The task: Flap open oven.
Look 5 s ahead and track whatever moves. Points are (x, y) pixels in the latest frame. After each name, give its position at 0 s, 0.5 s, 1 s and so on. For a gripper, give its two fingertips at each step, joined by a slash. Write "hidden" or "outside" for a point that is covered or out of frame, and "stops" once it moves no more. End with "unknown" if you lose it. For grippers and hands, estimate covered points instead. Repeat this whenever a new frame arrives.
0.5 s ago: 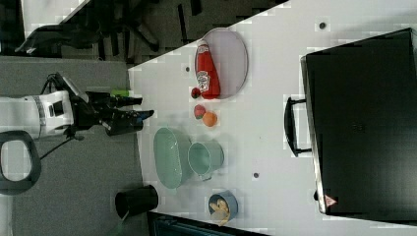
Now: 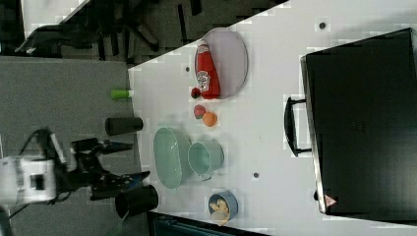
oven door with black handle: (306, 128) (306, 128) (306, 128) (306, 128) (306, 128) (306, 128) (306, 128) (306, 128) (305, 127) (301, 126) (296, 125)
black two-finger robot gripper: (132, 147)/(150, 173) (145, 151)/(157, 168) (158, 155)/(163, 164) (196, 151)/(196, 156) (241, 144)/(238, 148) (272, 140)/(267, 143) (291, 138)/(285, 140) (309, 136)/(302, 137) (306, 134)/(300, 135) (296, 131)/(293, 132) (281, 127)/(283, 129)

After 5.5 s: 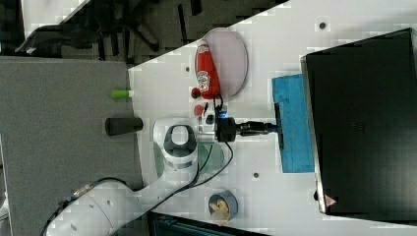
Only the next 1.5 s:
black two-finger robot gripper: (277, 128)/(281, 129) (277, 127)/(281, 128) (269, 123)/(273, 124) (235, 113)/(239, 114)

